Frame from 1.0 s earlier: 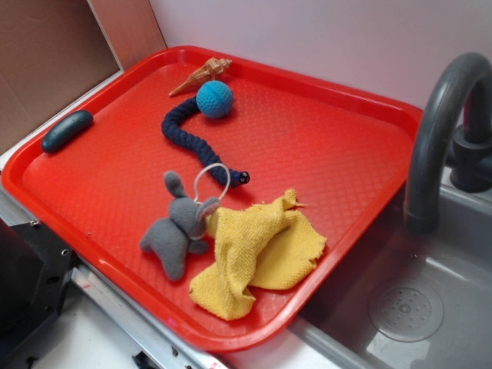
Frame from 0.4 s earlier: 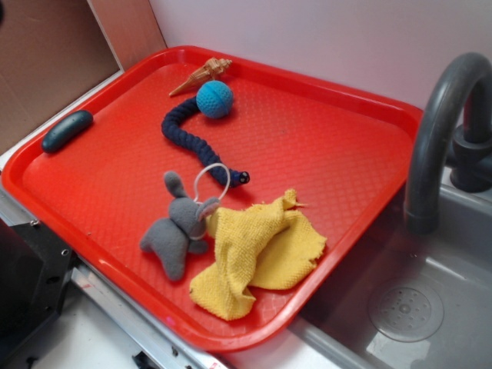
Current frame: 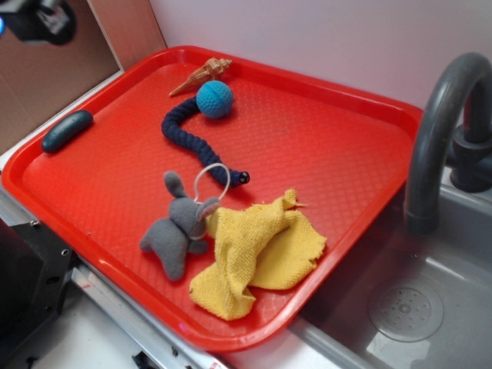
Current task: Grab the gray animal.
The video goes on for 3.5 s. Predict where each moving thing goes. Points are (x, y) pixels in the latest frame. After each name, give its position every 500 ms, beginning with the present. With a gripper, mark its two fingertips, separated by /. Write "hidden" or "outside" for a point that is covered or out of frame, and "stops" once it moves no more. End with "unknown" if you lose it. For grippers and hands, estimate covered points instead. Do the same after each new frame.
gray plush bunny: (178, 229) (178, 229) (178, 229) (178, 229) (180, 228) (159, 189) (115, 125) (81, 75)
robot's right gripper: (4, 41)/(59, 43) (89, 106)/(133, 115) (142, 172)/(180, 193) (152, 223)/(188, 251) (158, 239)/(196, 261) (181, 250)/(210, 272) (152, 210)/(184, 228) (57, 74)/(92, 74)

